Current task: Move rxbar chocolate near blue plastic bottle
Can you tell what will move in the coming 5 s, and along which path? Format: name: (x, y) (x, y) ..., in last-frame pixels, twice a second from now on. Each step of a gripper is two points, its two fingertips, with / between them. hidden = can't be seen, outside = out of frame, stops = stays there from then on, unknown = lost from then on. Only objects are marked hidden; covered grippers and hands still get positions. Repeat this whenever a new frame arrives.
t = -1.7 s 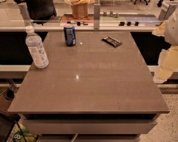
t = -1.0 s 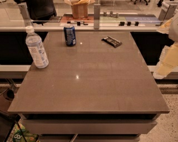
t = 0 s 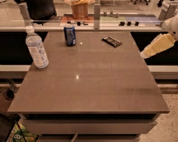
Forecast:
robot gripper: (142, 55)/(165, 23) (134, 52)/(156, 26) (127, 49)/(147, 29) (122, 48)/(143, 30) (118, 47)/(138, 31) (114, 45)/(133, 32) (111, 44)/(130, 31) (109, 44)/(126, 33) (107, 48)/(123, 36) (106, 48)/(121, 37) (106, 46)/(120, 37)

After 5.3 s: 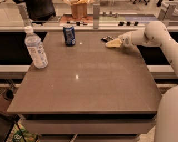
dark chocolate rxbar: (112, 42) (112, 41) (112, 41) (112, 41) (112, 41) (112, 41) (113, 40) (114, 38) (114, 37) (111, 39) (106, 40)
robot gripper: (107, 45)/(118, 37) (109, 43)/(117, 37) (111, 42)/(115, 37) (111, 42)/(115, 37) (110, 42)/(115, 37) (111, 41)/(115, 37) (111, 41)/(115, 37) (113, 38)/(117, 34) (113, 38)/(117, 34) (110, 39)/(114, 35) (105, 41)/(110, 36)

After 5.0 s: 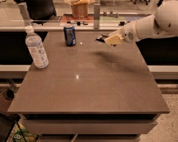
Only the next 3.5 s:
dark chocolate rxbar: (106, 40) (95, 44) (84, 50) (74, 58) (63, 65) (57, 70) (57, 69) (54, 71)
robot gripper: (105, 41)/(110, 36) (94, 45)/(99, 39) (83, 51)/(88, 45) (71, 59)/(77, 52) (60, 66)/(67, 59) (52, 71)/(60, 63) (52, 71)/(60, 63) (50, 73)/(58, 64)

